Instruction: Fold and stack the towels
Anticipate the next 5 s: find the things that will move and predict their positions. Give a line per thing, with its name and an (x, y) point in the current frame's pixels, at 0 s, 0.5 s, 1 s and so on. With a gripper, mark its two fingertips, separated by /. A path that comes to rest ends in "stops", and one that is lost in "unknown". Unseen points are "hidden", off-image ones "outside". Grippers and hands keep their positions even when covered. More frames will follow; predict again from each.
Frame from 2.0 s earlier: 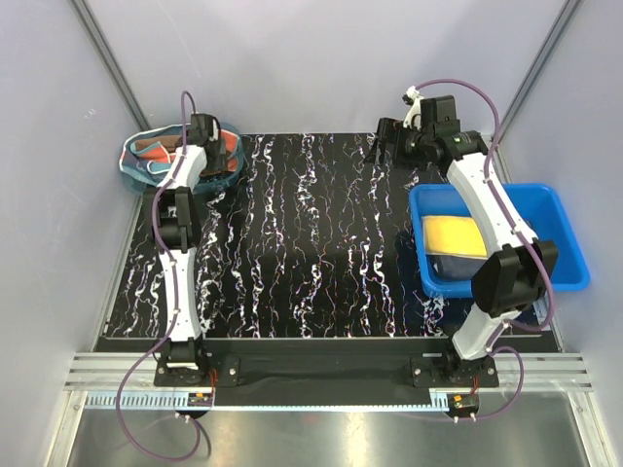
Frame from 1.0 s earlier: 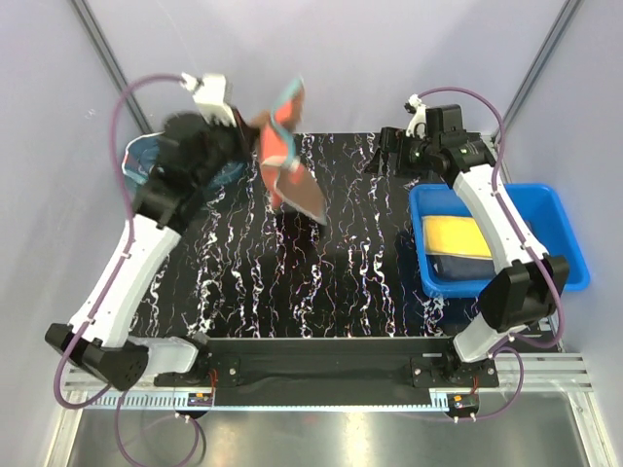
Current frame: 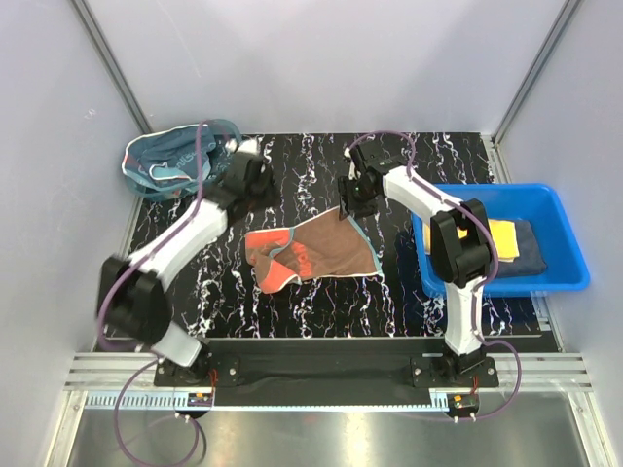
brown and orange bear towel: (314, 251) (313, 250) (307, 252) (304, 257) (303, 258) (302, 258) (302, 258) (302, 258) (303, 254) (306, 244) (335, 190)
robot's left gripper: (264, 202)/(279, 198) (249, 222)/(263, 215) (247, 264)/(253, 259) (257, 251)/(266, 246) (269, 176)/(280, 177) (281, 203)/(289, 206) (284, 206)/(291, 209) (285, 207)/(291, 209) (290, 210)/(290, 210) (285, 200)/(285, 200) (283, 149)/(283, 149)
robot's right gripper: (341, 219)/(355, 218) (326, 214)/(335, 213) (276, 225)/(286, 218) (334, 188)/(347, 186) (358, 222)/(367, 223) (360, 230)/(368, 231) (362, 232)/(371, 234) (360, 227)/(367, 229) (361, 227)/(361, 227) (365, 210)/(365, 210) (385, 136)/(385, 136)

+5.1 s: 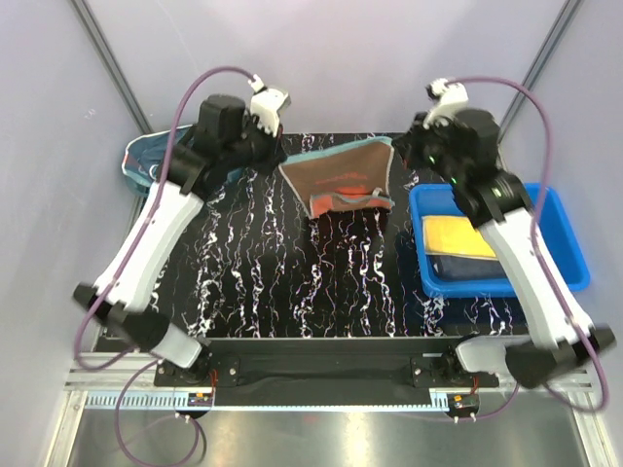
brown and orange bear towel: (343, 176) (344, 220) (334, 245) (318, 229) (317, 229) (317, 243) (317, 251) stops
robot's left gripper: (285, 155)/(285, 155) (279, 178)/(279, 178) (278, 141)/(278, 141) (278, 144)/(278, 144) (278, 158)/(278, 158) (278, 198)/(278, 198) (269, 234)/(269, 234) (274, 250)/(274, 250) (268, 268)/(275, 270) (271, 262)/(280, 263) (279, 212)/(288, 214)
robot's right gripper: (395, 141)/(395, 141) (421, 183)/(421, 183) (403, 142)/(403, 142) (359, 144)/(359, 144) (359, 160)/(359, 160) (368, 192)/(368, 192) (360, 234)/(360, 234) (365, 260)/(365, 260) (367, 279)/(372, 278) (359, 273)/(366, 272) (349, 220)/(354, 219)

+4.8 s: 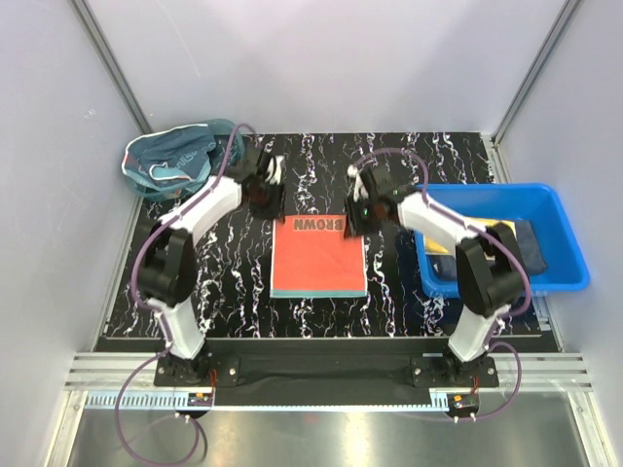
brown and orange bear towel: (319, 256) (318, 256) (319, 254) (319, 254) (319, 254) (320, 251) (322, 244) (324, 237) (326, 231) (325, 239) (326, 245)
robot's left gripper: (274, 221)/(285, 222) (278, 220)/(287, 222) (276, 208)/(285, 211) (272, 212)/(281, 216) (276, 214)/(282, 217) (279, 213)/(281, 214) (281, 210)/(281, 210) (277, 194)/(277, 194) (278, 196)/(278, 196) (277, 208)/(277, 208) (280, 236)/(280, 236)
robot's right gripper: (346, 238)/(353, 237) (356, 218)/(359, 218) (359, 217)/(366, 215) (358, 213)/(367, 208) (359, 221)/(365, 216) (364, 221)/(365, 220) (363, 216)/(363, 216) (367, 191)/(367, 191) (371, 199)/(371, 199) (373, 216)/(373, 216) (375, 233)/(375, 233)

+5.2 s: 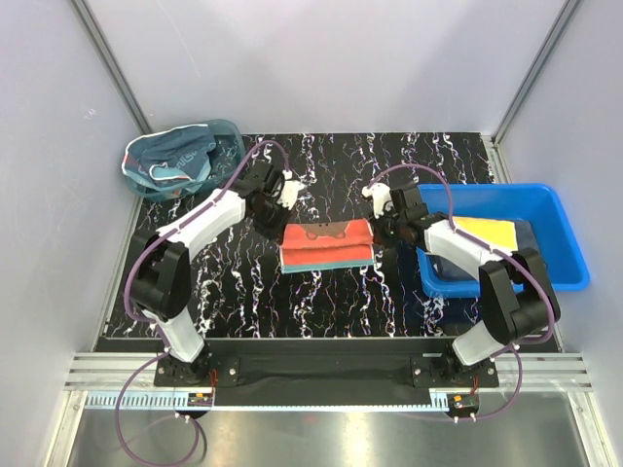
brown and orange bear towel: (327, 246) (327, 247) (326, 248) (325, 250) (326, 250) (326, 250) (327, 248) (327, 248) (327, 248) (334, 247) (343, 246)
robot's left gripper: (282, 242)/(282, 242) (281, 246)/(281, 246) (273, 259)/(280, 262) (276, 257)/(283, 259) (272, 240)/(282, 241) (276, 241)/(285, 241) (268, 231)/(279, 230) (282, 253)/(288, 252) (270, 255)/(276, 254) (252, 222)/(261, 220) (227, 203)/(240, 202)
robot's right gripper: (375, 240)/(375, 240) (373, 239)/(373, 239) (371, 261)/(376, 258) (364, 253)/(365, 252) (364, 239)/(367, 237) (366, 232)/(368, 232) (360, 220)/(374, 217) (362, 226)/(379, 226) (360, 245)/(376, 248) (361, 248)/(363, 248) (373, 246)/(373, 246)

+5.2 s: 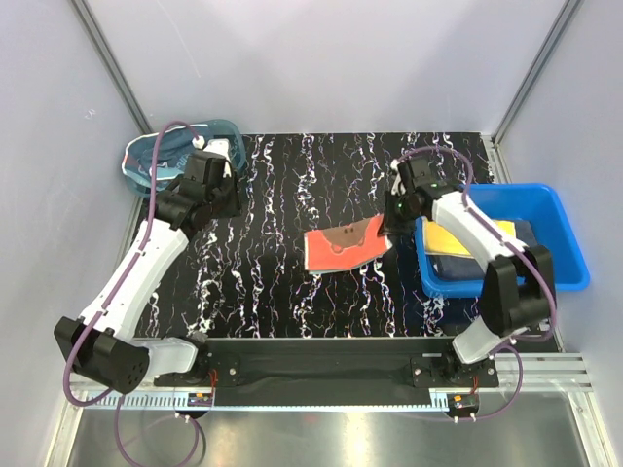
brown and orange bear towel: (346, 246) (412, 228) (444, 220) (457, 220) (461, 224) (464, 223) (466, 224) stops
blue HELLO towel: (169, 158) (169, 158) (169, 158) (169, 158) (169, 158) (169, 158) (169, 158) (169, 158) (170, 158) (180, 153) (244, 152)
robot's left gripper: (227, 205)/(240, 205) (232, 210)/(247, 210) (235, 212)/(250, 212) (239, 195)/(254, 195) (245, 190)/(260, 190) (245, 191)/(260, 190) (244, 190)/(259, 190) (199, 162)/(221, 157) (170, 166)/(187, 160) (189, 167)/(189, 167) (219, 81)/(219, 81)
robot's right gripper: (381, 235)/(381, 235) (448, 220)/(448, 220) (492, 219)/(492, 219) (495, 220)/(495, 220) (497, 223)/(497, 223) (501, 221)/(501, 221) (501, 216)/(510, 219) (495, 177)/(526, 191) (419, 169)/(448, 175) (416, 167)/(445, 174) (418, 161)/(447, 167)

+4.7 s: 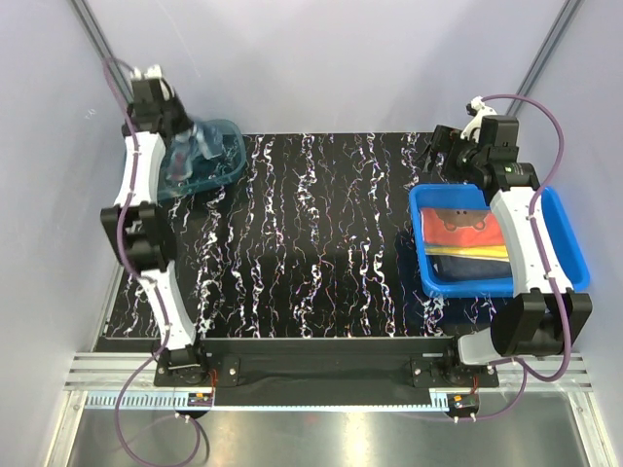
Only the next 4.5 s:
blue HELLO towel: (187, 150) (294, 154) (307, 234) (308, 234) (309, 231) (310, 228) stops
robot's left gripper: (193, 123)/(193, 123) (265, 176)/(269, 176) (244, 252)/(263, 246) (254, 256)/(268, 251) (270, 257)/(270, 257) (245, 215)/(261, 211) (281, 270)/(296, 269) (293, 270)/(304, 268) (298, 270)/(299, 270) (298, 268)/(298, 268)
robot's right gripper: (417, 163)/(446, 169) (421, 156)/(451, 162) (356, 190)/(383, 189) (342, 230)/(362, 227) (356, 237)/(371, 235) (359, 236)/(375, 234) (363, 231)/(375, 231) (361, 238)/(372, 238) (361, 237)/(373, 237) (365, 244)/(365, 244)

